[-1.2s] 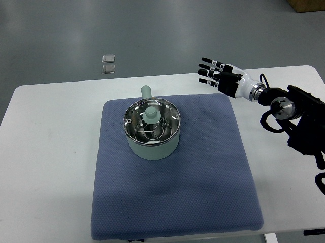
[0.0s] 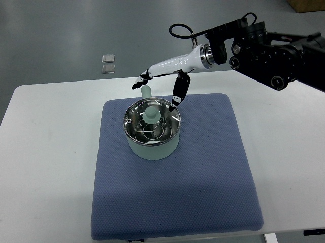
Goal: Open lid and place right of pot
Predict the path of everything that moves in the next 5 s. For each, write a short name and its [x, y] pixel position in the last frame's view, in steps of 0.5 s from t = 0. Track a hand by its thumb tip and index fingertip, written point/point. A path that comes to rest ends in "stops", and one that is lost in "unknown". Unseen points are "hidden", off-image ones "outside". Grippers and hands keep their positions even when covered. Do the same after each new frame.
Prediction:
white and black robot hand: [170, 110]/[133, 88] [167, 112]/[137, 96] [165, 115]/[141, 104] [161, 115]/[143, 109] [160, 117]/[142, 112] [158, 117]/[142, 112] [157, 117]/[142, 113] [155, 117]/[141, 115] [153, 116]/[139, 115] [150, 113]/[137, 112] [153, 113]/[139, 111]

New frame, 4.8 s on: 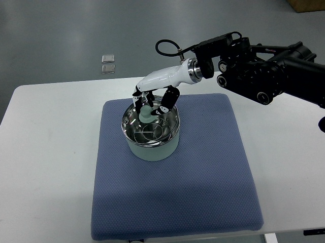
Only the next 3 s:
glass lid with green knob: [150, 120] [152, 118] [156, 112] [175, 105] [202, 105] [210, 121] [210, 134]
white and black robot hand: [152, 113]/[138, 112] [154, 111]/[141, 109] [159, 106]/[146, 102] [179, 99]/[166, 94] [206, 98]/[194, 93] [215, 115]/[204, 109] [217, 125]/[197, 99]

